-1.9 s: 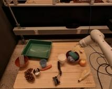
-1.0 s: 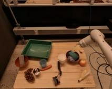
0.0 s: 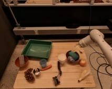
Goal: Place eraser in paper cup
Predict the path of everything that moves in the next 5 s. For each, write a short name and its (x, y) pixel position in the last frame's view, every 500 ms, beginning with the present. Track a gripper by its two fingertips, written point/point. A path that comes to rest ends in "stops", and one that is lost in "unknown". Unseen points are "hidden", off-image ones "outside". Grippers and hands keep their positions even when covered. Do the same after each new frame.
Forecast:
robot's right gripper: (72, 51)/(76, 45) (67, 55)/(70, 46) (57, 64)/(58, 53) (55, 68)/(54, 56) (55, 68)/(54, 55) (47, 64)/(45, 51) (34, 60)/(31, 48) (30, 59)/(26, 48) (29, 60)/(24, 49) (23, 64)/(11, 58) (21, 65)/(7, 61)

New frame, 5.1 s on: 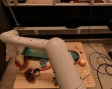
gray rectangular eraser: (22, 61) (22, 61) (22, 61) (22, 60) (22, 60) (22, 60) (22, 60) (21, 61) (22, 61) (23, 56) (31, 52)
robot's right gripper: (21, 65)/(7, 61) (27, 63)/(13, 60) (29, 61)/(14, 61) (29, 56)/(15, 58) (27, 55)/(14, 58) (25, 54)/(13, 59) (24, 55)/(16, 58) (22, 56)/(18, 57) (22, 56)/(18, 57) (22, 51)/(18, 52) (29, 47)/(26, 48)

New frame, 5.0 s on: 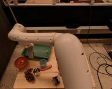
gray rectangular eraser: (31, 52) (41, 50) (51, 49) (59, 48) (60, 49) (62, 48) (62, 48) (62, 48) (64, 47) (64, 47) (64, 48)
robot's right gripper: (29, 47)/(26, 48) (41, 45)/(37, 45) (52, 42)/(49, 42) (61, 42)/(57, 42) (63, 43)/(59, 42) (64, 43)/(60, 42) (64, 43)/(61, 42) (64, 43)/(61, 42) (67, 42)/(64, 41) (67, 42)/(64, 41) (67, 43)/(63, 42)

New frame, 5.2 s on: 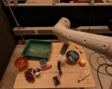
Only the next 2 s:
gray rectangular eraser: (64, 49) (64, 50) (63, 51) (63, 51) (63, 52)
robot's right gripper: (67, 43)/(64, 42) (67, 44)/(63, 43) (66, 45)/(62, 44) (65, 47)/(62, 46) (65, 47)/(62, 46)

